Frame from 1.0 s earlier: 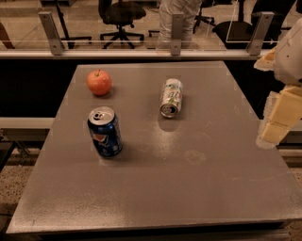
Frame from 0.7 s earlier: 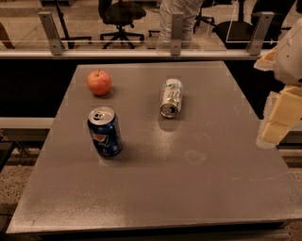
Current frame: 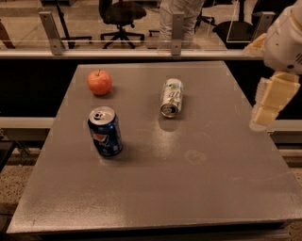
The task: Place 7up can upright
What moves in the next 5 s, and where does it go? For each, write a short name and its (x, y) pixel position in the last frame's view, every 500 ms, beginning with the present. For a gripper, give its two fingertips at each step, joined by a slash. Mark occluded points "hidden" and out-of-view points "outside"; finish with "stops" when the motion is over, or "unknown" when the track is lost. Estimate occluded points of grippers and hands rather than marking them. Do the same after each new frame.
white and green 7up can: (171, 98) (171, 98) (171, 98) (171, 98) (171, 98) (171, 98) (171, 98) (171, 98) (171, 98) (176, 97) (180, 93)
robot gripper: (244, 51)/(256, 128) (222, 46)/(242, 116) (202, 45)/(229, 110) (180, 56)/(220, 110) (166, 66)/(216, 111) (157, 74)/(213, 111) (149, 78)/(208, 111) (149, 89)/(201, 112) (150, 100)/(194, 114) (160, 104)/(187, 113) (163, 95)/(187, 110)

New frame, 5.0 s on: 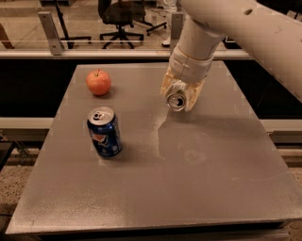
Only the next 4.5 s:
white and green 7up can: (180, 93) (181, 86) (180, 83) (180, 84) (183, 90) (185, 98) (186, 104) (184, 110) (183, 113) (181, 115)
robot gripper: (163, 95)/(187, 110) (163, 84)/(184, 103) (164, 75)/(179, 96) (167, 70)/(176, 92) (175, 71)/(177, 94) (180, 76)/(178, 98) (183, 83)/(179, 102) (182, 88)/(178, 105) (181, 92)/(177, 108) (181, 94)/(177, 111)

